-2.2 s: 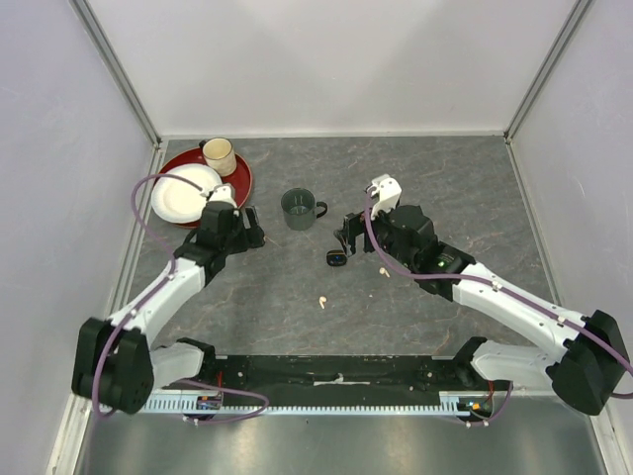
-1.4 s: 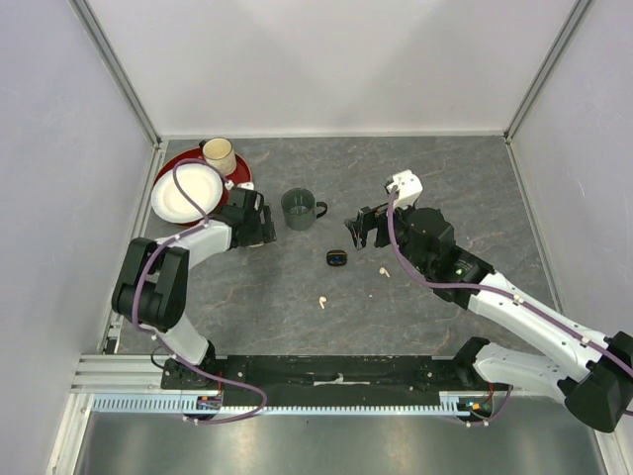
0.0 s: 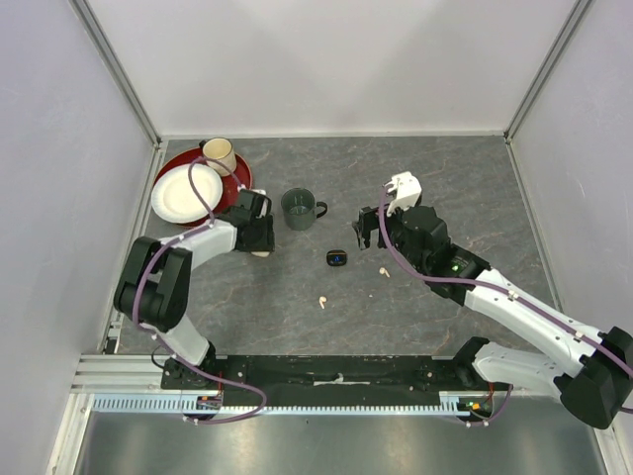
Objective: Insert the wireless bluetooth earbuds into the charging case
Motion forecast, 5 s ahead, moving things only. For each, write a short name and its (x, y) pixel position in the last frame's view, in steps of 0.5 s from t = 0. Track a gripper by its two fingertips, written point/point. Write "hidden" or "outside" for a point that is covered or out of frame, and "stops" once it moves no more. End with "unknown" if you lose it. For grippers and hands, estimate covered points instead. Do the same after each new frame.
cream charging case: (260, 247) (287, 267) (299, 281) (300, 283) (300, 283) (300, 283) (300, 283) (300, 283) (300, 283) (300, 281) (309, 273)
robot's left gripper: (253, 248)/(272, 248) (280, 267)/(298, 270) (292, 278)/(309, 284) (287, 271)/(309, 279) (250, 239)/(280, 240) (237, 239)/(265, 233) (223, 238)/(252, 231) (220, 239)/(250, 230) (222, 239)/(252, 231) (226, 240)/(255, 232) (246, 236)/(273, 234)
robot's right gripper: (355, 222)/(389, 211) (363, 219)/(397, 210) (366, 219)/(400, 210) (364, 220)/(398, 210) (343, 259)/(369, 245) (305, 299)/(324, 280) (292, 296)/(309, 276) (296, 294)/(310, 278) (295, 291)/(307, 278) (296, 291)/(306, 279) (298, 274)/(307, 259)

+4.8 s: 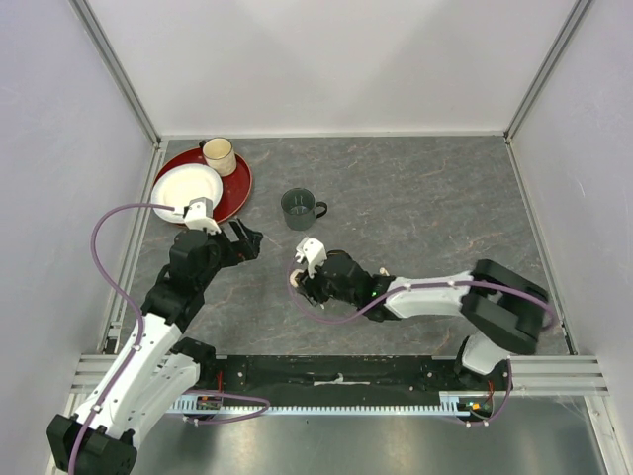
cream charging case: (301, 278) (324, 263) (335, 267) (335, 267) (335, 266) (335, 265) (335, 264) (324, 264) (311, 264) (299, 264) (299, 264)
robot's left gripper: (231, 240)/(260, 234) (273, 233)/(292, 244) (303, 252)/(306, 269) (320, 263)/(321, 278) (336, 265)/(338, 275) (339, 266)/(341, 272) (339, 267)/(340, 270) (316, 254)/(318, 259) (305, 258)/(308, 265) stops
robot's right gripper: (298, 288)/(308, 275) (321, 274)/(329, 256) (333, 279)/(341, 260) (333, 279)/(342, 261) (332, 279)/(340, 260) (331, 278)/(340, 259) (330, 280)/(345, 253) (341, 250)/(371, 233) (316, 252)/(332, 256) (299, 259)/(306, 267) (298, 261)/(301, 267)

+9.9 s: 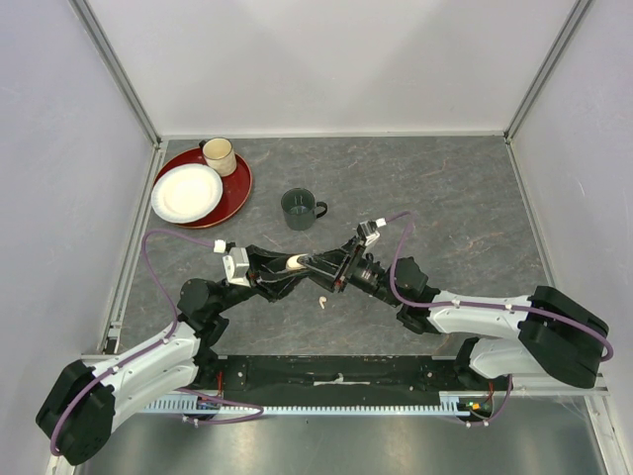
cream charging case: (299, 263) (299, 263) (298, 262) (297, 264) (299, 268) (299, 270) (299, 270) (296, 271) (288, 273) (281, 277) (281, 277)
robot's left gripper: (307, 256)/(312, 269) (307, 256)/(312, 268) (308, 257)/(311, 265) (302, 258)/(306, 267) (309, 267)/(312, 275) (308, 267)/(311, 276) (309, 270)/(311, 279) (306, 272)/(308, 281) (299, 272)/(302, 282) (293, 275)/(296, 285) (292, 273)/(295, 283)
robot's right gripper: (299, 260)/(299, 267) (299, 259)/(298, 266) (299, 259)/(299, 267) (309, 250)/(325, 243) (307, 268)/(328, 256) (304, 274)/(324, 261) (305, 269)/(326, 256) (308, 263)/(329, 251) (349, 238)/(380, 232) (373, 259)/(397, 251) (374, 264)/(397, 260)

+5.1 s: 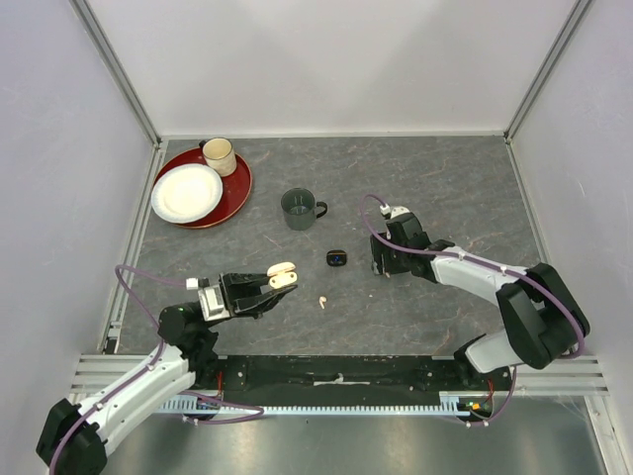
robot's right gripper: (374, 267)/(396, 263) (368, 270)/(390, 267) (369, 272)/(389, 270) (370, 276)/(389, 275) (368, 278)/(386, 276) (376, 271)/(395, 270) (376, 270)/(391, 268) (378, 269)/(387, 267) (377, 269)/(387, 268) (380, 269)/(385, 268) (377, 267)/(382, 266)

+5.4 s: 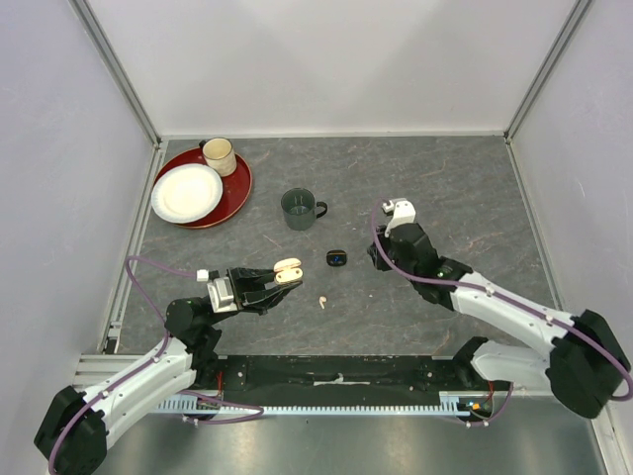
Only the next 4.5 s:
cream earbud: hidden hidden (339, 251) (323, 252) (307, 254) (294, 259) stops
robot's right gripper: (370, 249)/(375, 248) (364, 236)/(369, 234) (336, 250)/(342, 247) (320, 247)/(325, 244) (304, 254)/(310, 250) (293, 255)/(298, 251) stops

